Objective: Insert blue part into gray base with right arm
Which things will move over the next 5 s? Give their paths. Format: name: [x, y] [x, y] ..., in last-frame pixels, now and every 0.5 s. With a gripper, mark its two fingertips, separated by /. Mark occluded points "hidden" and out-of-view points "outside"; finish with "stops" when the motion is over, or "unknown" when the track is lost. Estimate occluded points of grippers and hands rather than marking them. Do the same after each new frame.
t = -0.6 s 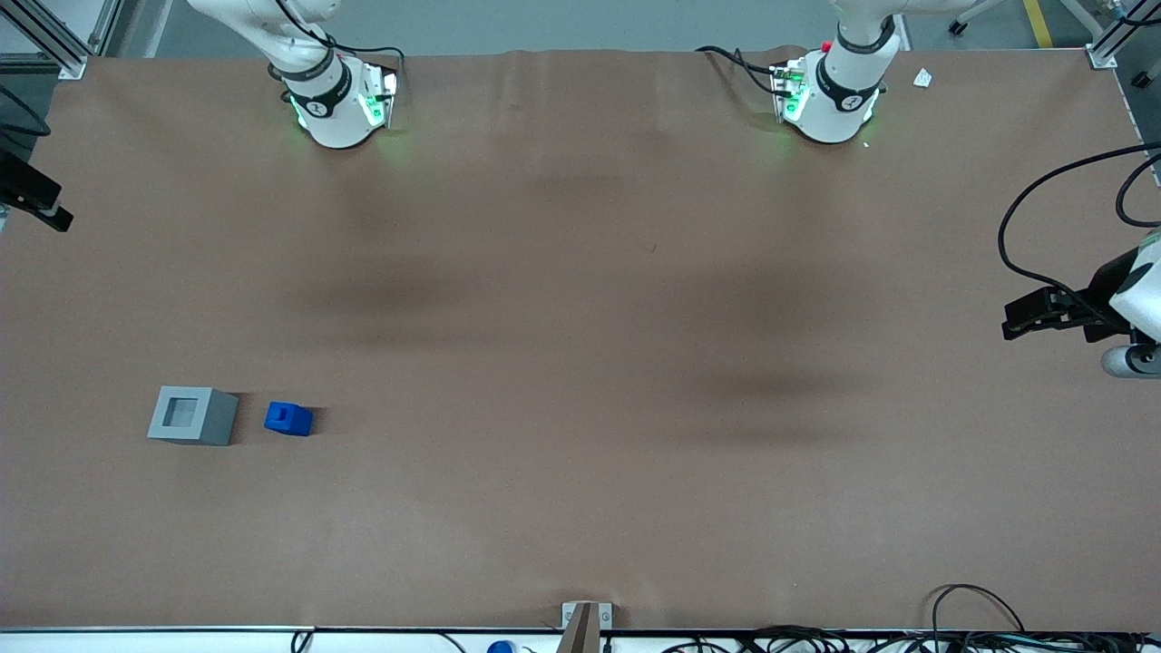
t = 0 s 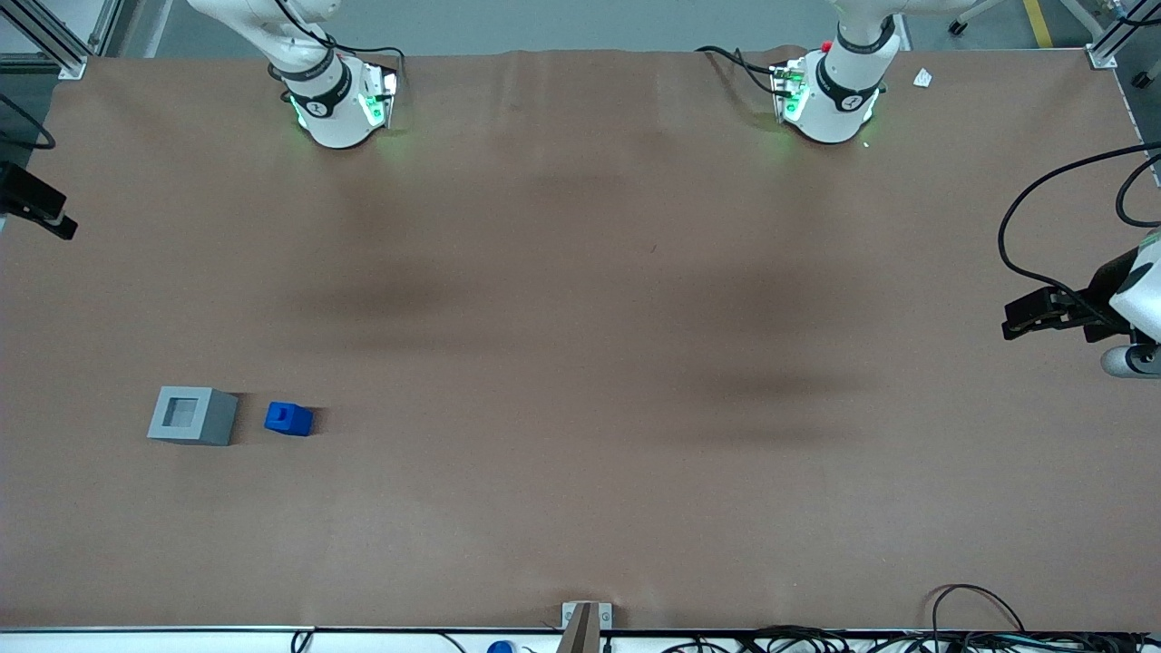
blue block part: [288, 419] [288, 419] [288, 419] [288, 419] [288, 419] [288, 419] [288, 419] [288, 419] [287, 420] [246, 415] [195, 409]
gripper: outside/[73, 234] [55, 295]/[122, 300] [170, 382]/[223, 388] [233, 404]/[282, 414] [254, 404]/[300, 414] [257, 412]/[304, 421] [255, 413]/[302, 420] [260, 411]/[301, 417] [271, 414]/[297, 417] [223, 409]/[250, 413] [161, 401]/[190, 401]

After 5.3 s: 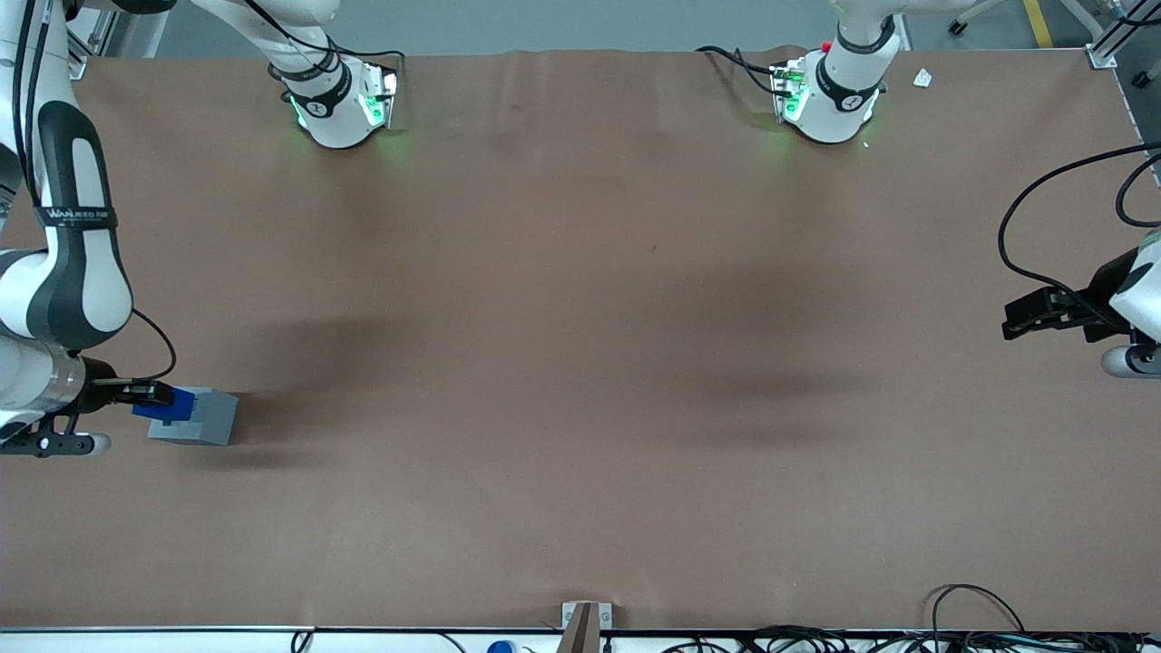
gripper: [142, 399]/[172, 399] [147, 398]/[175, 399] [144, 403]/[172, 404] [144, 409]/[172, 410] [145, 412]/[173, 413] [148, 420]/[175, 422] [149, 421]/[176, 422] [150, 420]/[193, 422] [120, 417]/[172, 419] [43, 350]/[105, 352] [3, 266]/[75, 270]

